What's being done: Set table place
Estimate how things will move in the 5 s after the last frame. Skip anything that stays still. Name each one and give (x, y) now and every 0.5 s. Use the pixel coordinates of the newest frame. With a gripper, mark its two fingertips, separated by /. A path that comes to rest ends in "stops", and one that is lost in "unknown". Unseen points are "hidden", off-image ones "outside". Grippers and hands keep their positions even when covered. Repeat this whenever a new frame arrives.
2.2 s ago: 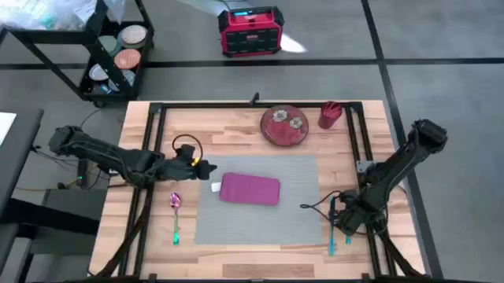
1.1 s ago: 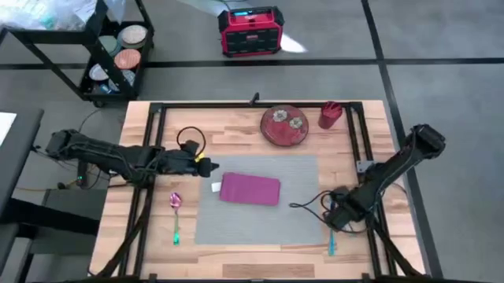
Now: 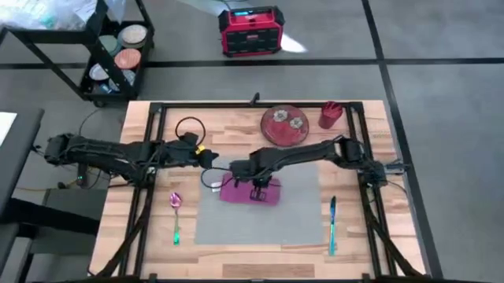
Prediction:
iridescent fork: (260, 183) (253, 188) (249, 193) stops
left gripper: (219, 156)/(219, 154) (218, 156)/(218, 154) (218, 156)/(218, 154) (218, 156)/(218, 154) (218, 156)/(218, 154) (218, 156)/(218, 154) (218, 156)/(218, 154) (219, 155)/(219, 153) (214, 163)/(214, 160) (214, 167)/(214, 164) (215, 170)/(215, 167)
right gripper: (258, 185)/(259, 182) (254, 189)/(254, 186) (252, 194)/(252, 191) (252, 194)/(252, 191) (254, 194)/(254, 191) (255, 194)/(255, 191) (257, 193)/(257, 189) (256, 194)/(255, 186) (257, 184)/(256, 174) (261, 170)/(261, 161) (265, 156)/(266, 147)

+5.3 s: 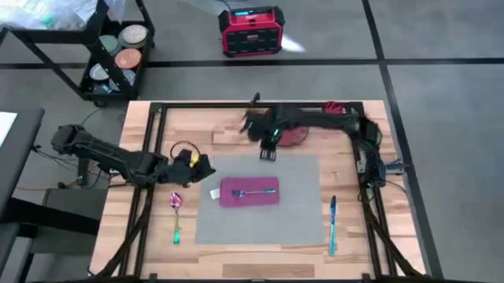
iridescent fork: (253, 192) (253, 192) (253, 192) (253, 192) (253, 192) (253, 192) (254, 192) (257, 193) (259, 194) (255, 197) (234, 197)
folded purple napkin: (249, 192) (249, 192) (249, 192) (249, 192) (249, 192) (249, 192) (251, 192) (253, 193) (255, 193) (253, 196) (231, 197)
left gripper: (215, 171)/(215, 169) (229, 191)/(229, 187) (226, 189)/(226, 180) (224, 187)/(225, 175) (223, 187)/(225, 176) (223, 188)/(226, 177) (226, 189)/(228, 180) (229, 190)/(231, 184) (232, 192)/(234, 187) (230, 194)/(232, 190) (214, 191)/(216, 188)
right gripper: (267, 147)/(269, 139) (301, 105)/(305, 98) (315, 100)/(319, 93) (312, 121)/(315, 114) (311, 144)/(315, 137) (312, 168)/(316, 160) (312, 172)/(316, 165) stops

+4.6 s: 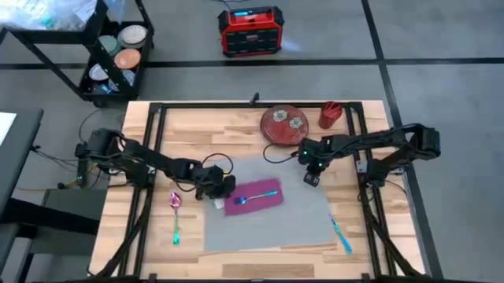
iridescent fork: (254, 197) (229, 197) (227, 189) (224, 182) (223, 175) stops
folded purple napkin: (252, 197) (226, 197) (224, 187) (221, 178) (220, 172) (219, 172) (218, 171) stops
gray placemat: (265, 202) (262, 204) (261, 202) (260, 201) (258, 200) (257, 200) stops
left gripper: (229, 194)/(231, 191) (210, 190)/(213, 187) (211, 181)/(214, 178) (212, 171)/(216, 169) (213, 167)/(219, 163) (214, 165)/(221, 159) (222, 163)/(228, 157) (233, 179)/(239, 170) (228, 201)/(235, 189) (221, 204)/(230, 192) (221, 202)/(229, 191)

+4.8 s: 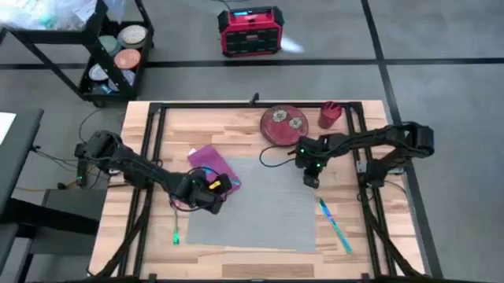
iridescent fork: (219, 175) (223, 173) (224, 173) (224, 173) (224, 173) (224, 172) (226, 190) (224, 210) (221, 211) (218, 211) (217, 210)
folded purple napkin: (213, 171) (217, 170) (217, 170) (217, 169) (217, 169) (217, 168) (219, 185) (219, 203) (217, 204) stops
left gripper: (221, 200)/(229, 189) (220, 204)/(229, 193) (221, 200)/(229, 190) (225, 191)/(230, 179) (227, 192)/(231, 183) (227, 189)/(230, 185) (226, 206)/(228, 202) (219, 226)/(222, 223) (214, 230)/(216, 226) (211, 230)/(214, 225) (206, 226)/(211, 218)

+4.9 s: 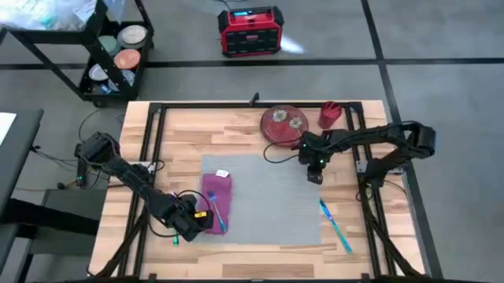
left gripper: (207, 230)/(212, 222) (203, 211)/(209, 202) (216, 199)/(222, 191) (219, 208)/(228, 202) (219, 214)/(231, 210) (217, 213)/(230, 211) (214, 213)/(228, 212) (211, 212)/(226, 212) (210, 211)/(225, 211) stops

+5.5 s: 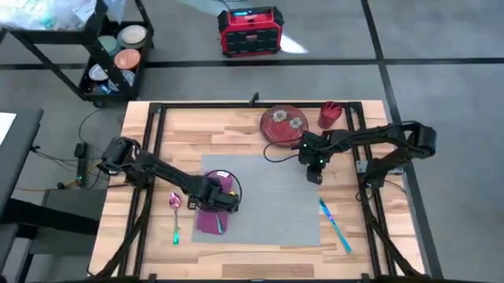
left gripper: (212, 210)/(223, 210) (212, 208)/(220, 208) (213, 208)/(218, 208) (212, 208)/(216, 208) (212, 208)/(216, 208) (213, 206)/(217, 206) (213, 200)/(218, 201) (211, 199)/(219, 200) (209, 185)/(220, 187) (205, 172)/(215, 172) (196, 165)/(202, 160)
right gripper: (314, 171)/(316, 165) (314, 171)/(316, 165) (314, 171)/(316, 165) (314, 171)/(316, 165) (314, 171)/(316, 165) (314, 171)/(316, 165) (314, 171)/(316, 165) (314, 172)/(315, 166) (308, 166)/(311, 160) (314, 162)/(317, 156) (338, 166)/(340, 160)

